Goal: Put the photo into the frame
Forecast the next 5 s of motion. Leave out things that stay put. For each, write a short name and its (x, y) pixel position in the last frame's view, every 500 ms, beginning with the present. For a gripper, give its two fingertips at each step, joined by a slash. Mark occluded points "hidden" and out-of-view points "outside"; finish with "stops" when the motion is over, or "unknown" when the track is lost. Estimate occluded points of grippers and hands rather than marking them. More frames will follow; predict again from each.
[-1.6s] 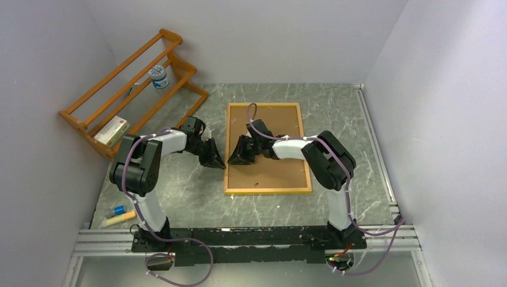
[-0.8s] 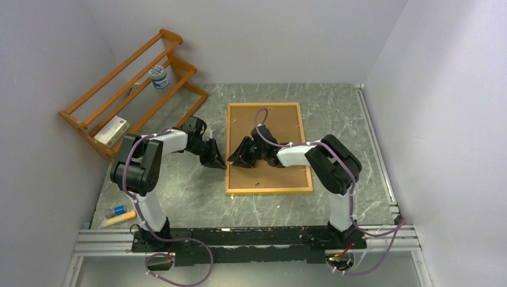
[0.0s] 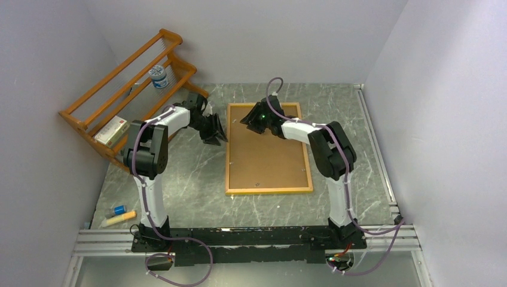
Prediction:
robot's left gripper: (221, 144)/(227, 141) (223, 145)/(228, 143) (224, 146)/(228, 143) (225, 145)/(229, 143) (225, 145)/(229, 143) (223, 145)/(230, 141) (222, 154)/(227, 152) (230, 157)/(231, 157) stops
robot's right gripper: (241, 122)/(247, 127) (234, 119)/(239, 123) (229, 116)/(234, 120) (228, 117)/(232, 120) (226, 118)/(231, 120) (242, 117)/(249, 121) (237, 156)/(242, 156) (230, 161)/(238, 166) (234, 162)/(240, 169) (234, 160)/(239, 166) (236, 163)/(237, 165)

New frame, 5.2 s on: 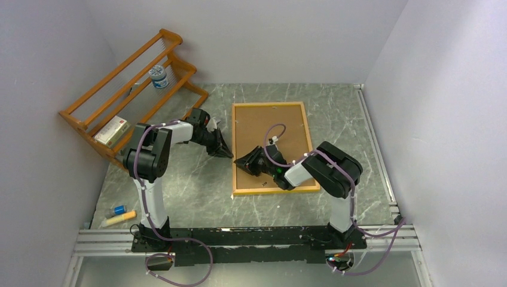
robot's right gripper: (235, 161)/(237, 163) (241, 150)/(249, 154) (259, 175)/(267, 176) (257, 179)/(264, 179) (259, 184)/(266, 184) (258, 187)/(265, 187) (262, 150)/(272, 153) (269, 109)/(277, 114) (270, 103)/(276, 109) stops

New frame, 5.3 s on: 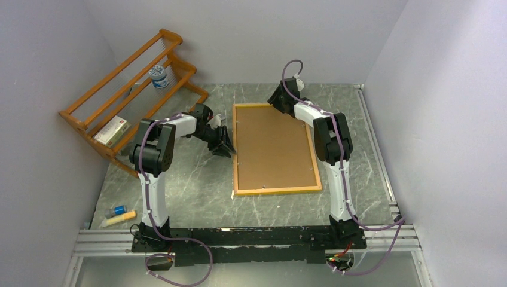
robot's left gripper: (230, 156)/(235, 153) (230, 156)/(235, 153) (230, 156)/(235, 152) (230, 156)/(235, 153) (230, 156)/(235, 153) (229, 156)/(235, 153) (222, 147)/(229, 144) (210, 156)/(218, 152) (214, 157)/(222, 152) (229, 167)/(234, 163) (234, 176)/(237, 174)
robot's right gripper: (270, 101)/(276, 106) (270, 95)/(278, 100) (266, 96)/(274, 101) (267, 102)/(275, 106) (270, 102)/(278, 106) (269, 101)/(277, 106) (263, 99)/(272, 103) (231, 135)/(242, 135) (233, 150)/(243, 149) (238, 155)/(249, 157) (233, 159)/(242, 162)

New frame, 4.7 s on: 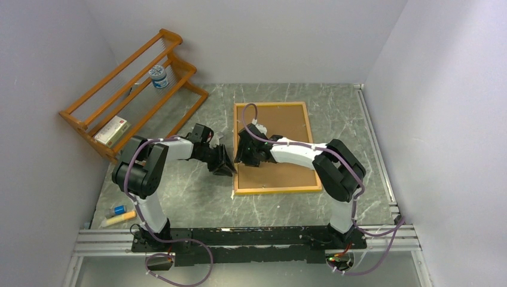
robot's right gripper: (236, 161)/(245, 163) (233, 160)/(242, 162) (234, 159)/(240, 162) (233, 161)/(239, 164) (233, 160)/(239, 163) (233, 157)/(239, 161) (239, 149)/(246, 152) (245, 153)/(252, 152) (240, 160)/(247, 156) (238, 158)/(244, 154) (242, 135)/(249, 134)

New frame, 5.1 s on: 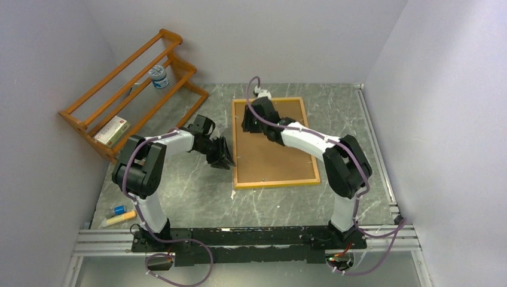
robot's left gripper: (229, 167)/(235, 165) (231, 148)/(236, 145) (233, 146)/(235, 145) (233, 146)/(234, 145) (233, 146)/(234, 145) (230, 146)/(233, 144) (214, 151)/(220, 148) (212, 160)/(219, 156) (217, 162)/(226, 155) (226, 154)/(233, 147) (231, 151)/(233, 148)
robot's right gripper: (242, 125)/(250, 125) (235, 115)/(242, 115) (233, 112)/(239, 112) (231, 115)/(235, 115) (232, 117)/(235, 116) (234, 113)/(241, 114) (230, 133)/(239, 132) (233, 144)/(240, 143) (235, 145)/(236, 145) (232, 133)/(233, 133) (229, 128)/(230, 129)

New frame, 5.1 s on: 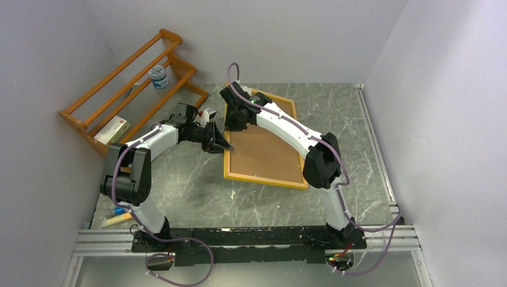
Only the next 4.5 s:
yellow wooden picture frame: (264, 137) (253, 126) (245, 118) (254, 121) (266, 128) (280, 135) (291, 143) (295, 153) (283, 155) (278, 146)
robot's left gripper: (231, 150)/(232, 149) (222, 123)/(225, 121) (214, 109)/(218, 109) (236, 113)/(240, 115) (243, 127)/(252, 133) (265, 136)/(273, 143) (247, 118)/(259, 120) (238, 136)/(251, 133) (226, 138)/(239, 134) (232, 140)/(241, 136)
robot's right gripper: (228, 129)/(230, 129) (244, 105)/(260, 111) (258, 92)/(274, 104) (248, 87)/(265, 101) (263, 96)/(278, 111) (278, 107)/(289, 119) (296, 125)/(305, 134) (304, 148)/(316, 159) (300, 156)/(309, 167) (301, 143)/(311, 155)

